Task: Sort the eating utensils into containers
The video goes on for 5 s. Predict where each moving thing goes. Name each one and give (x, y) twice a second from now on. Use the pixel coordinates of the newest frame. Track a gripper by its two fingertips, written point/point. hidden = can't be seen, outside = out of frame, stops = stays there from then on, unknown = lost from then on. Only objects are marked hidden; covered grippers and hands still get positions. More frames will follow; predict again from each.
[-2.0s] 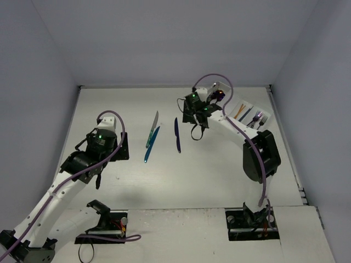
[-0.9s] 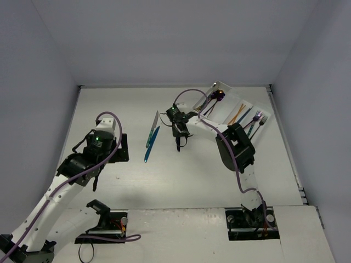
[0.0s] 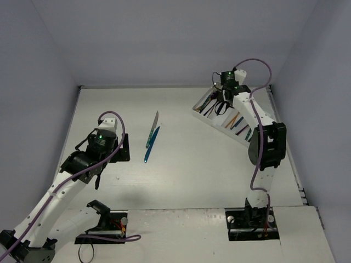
dark blue knife: (225, 101) (227, 112) stops
bright blue knife: (152, 144) (152, 144) (152, 144) (152, 143) (153, 142) (154, 141) (157, 139) (162, 136) (172, 124) (182, 112) (198, 111)
robot's left gripper: (104, 151)/(126, 151) (105, 152)/(127, 151) (125, 150)/(143, 151) (139, 155)/(151, 158) (149, 154)/(157, 155) (153, 147)/(160, 148) (156, 142)/(158, 142) (162, 143)/(164, 143) (177, 123)/(178, 123) (183, 119)/(185, 119) (185, 119)/(186, 118)
robot's right gripper: (224, 99)/(226, 100) (222, 109)/(228, 112) (227, 94)/(239, 98) (228, 114)/(240, 118) (230, 117)/(243, 121) (231, 117)/(244, 122) (230, 119)/(243, 123) (213, 120)/(227, 124) (192, 124)/(205, 125) (180, 131)/(192, 131) (183, 127)/(185, 128)

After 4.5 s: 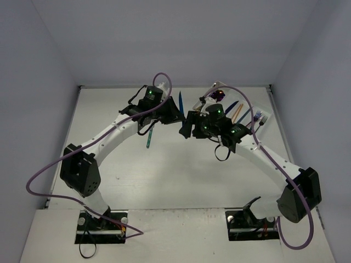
bright blue knife: (182, 112) (198, 111) (215, 110) (225, 106) (223, 109) (224, 110) (224, 110) hidden hidden hidden (224, 110)
silver knife with green handle: (151, 129) (151, 129) (151, 129) (151, 129) (151, 129) (151, 129) (151, 129) (155, 122) (159, 114) (177, 98) (180, 104)
robot's left gripper: (183, 119)/(185, 119) (185, 119)/(186, 118) (162, 123)/(177, 120) (125, 142)/(142, 142) (117, 153)/(135, 153) (127, 140)/(144, 142) (141, 134)/(153, 135) (148, 133)/(153, 133) (153, 131)/(155, 131) (176, 102)/(178, 102) (180, 112)/(182, 111)
robot's right gripper: (180, 131)/(192, 131) (183, 127)/(185, 128) (192, 128)/(194, 128) (220, 115)/(222, 115) (217, 111)/(220, 113) (220, 103)/(228, 107) (232, 104)/(243, 109) (231, 116)/(242, 121) (222, 118)/(235, 123) (189, 122)/(204, 122) (175, 123)/(188, 120)

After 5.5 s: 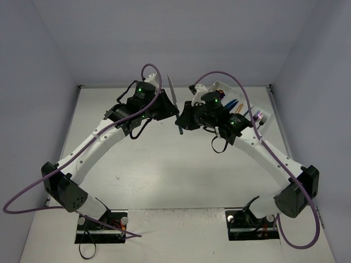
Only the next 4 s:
silver knife with green handle: (175, 105) (185, 103) (214, 107) (224, 109) stops
robot's left gripper: (176, 112)/(178, 112) (152, 119)/(166, 117) (121, 150)/(136, 149) (116, 156)/(131, 155) (118, 154)/(133, 152) (107, 137)/(124, 136) (81, 133)/(104, 130) (79, 140)/(104, 136) (84, 139)/(110, 135)
robot's right gripper: (176, 122)/(178, 122) (187, 117)/(189, 117) (215, 106)/(217, 106) (219, 111)/(221, 112) (215, 109)/(226, 113) (239, 84)/(262, 91) (276, 117)/(304, 128) (289, 135)/(318, 148) (286, 137)/(315, 149)

